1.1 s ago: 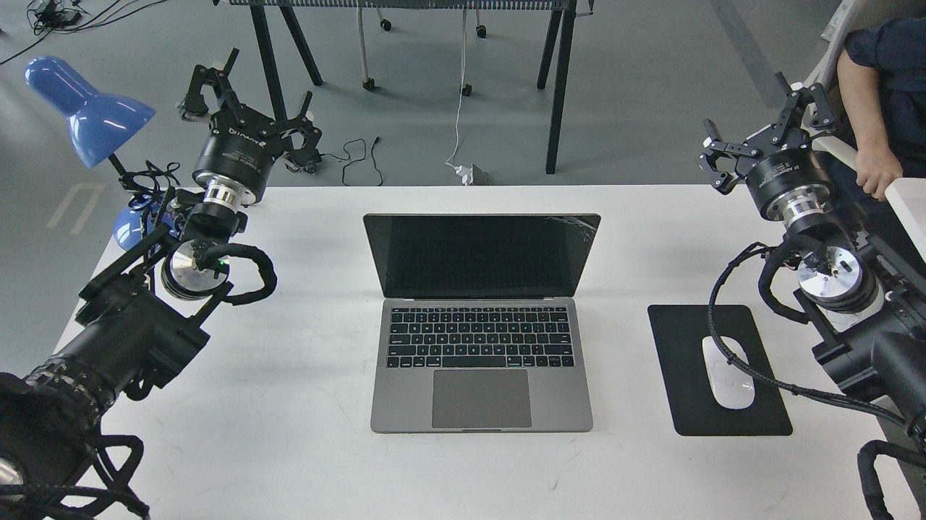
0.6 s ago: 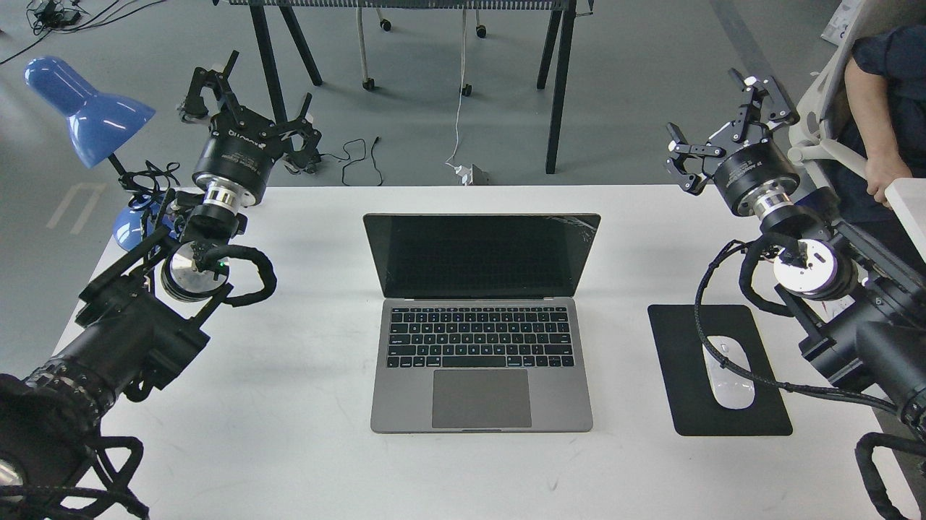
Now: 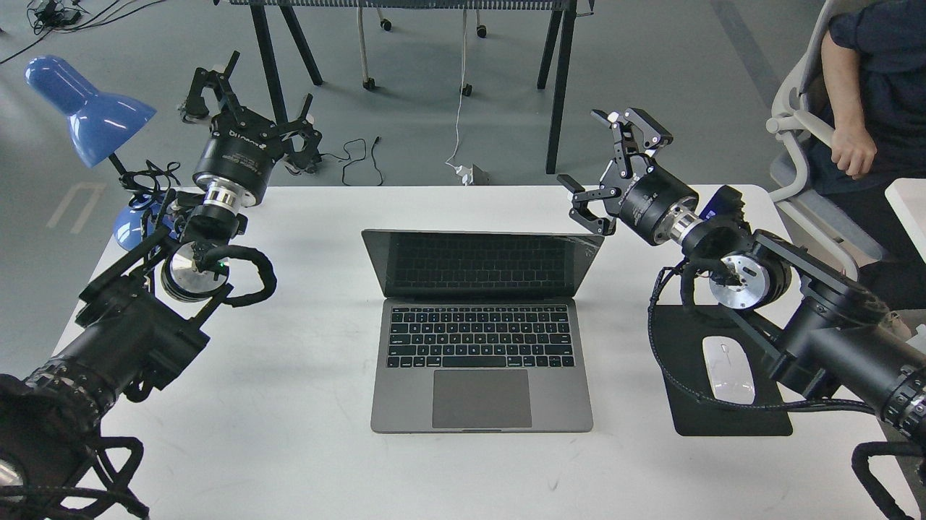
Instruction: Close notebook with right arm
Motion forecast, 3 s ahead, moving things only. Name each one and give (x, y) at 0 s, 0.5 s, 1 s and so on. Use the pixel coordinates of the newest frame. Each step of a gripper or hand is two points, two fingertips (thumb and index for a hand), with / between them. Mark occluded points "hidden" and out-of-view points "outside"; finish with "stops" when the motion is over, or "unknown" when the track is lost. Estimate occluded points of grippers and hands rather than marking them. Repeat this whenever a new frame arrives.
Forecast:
grey laptop: (482, 329) (482, 342) (482, 361) stops
person's hand: (871, 163)/(858, 178) (843, 133)/(830, 148) stops
robot's right gripper: (594, 112)/(561, 172) (586, 157)/(561, 217) (563, 213)/(553, 270) (544, 267)/(547, 319) (538, 297)/(548, 346) (537, 311)/(551, 357) (554, 243)/(556, 294)

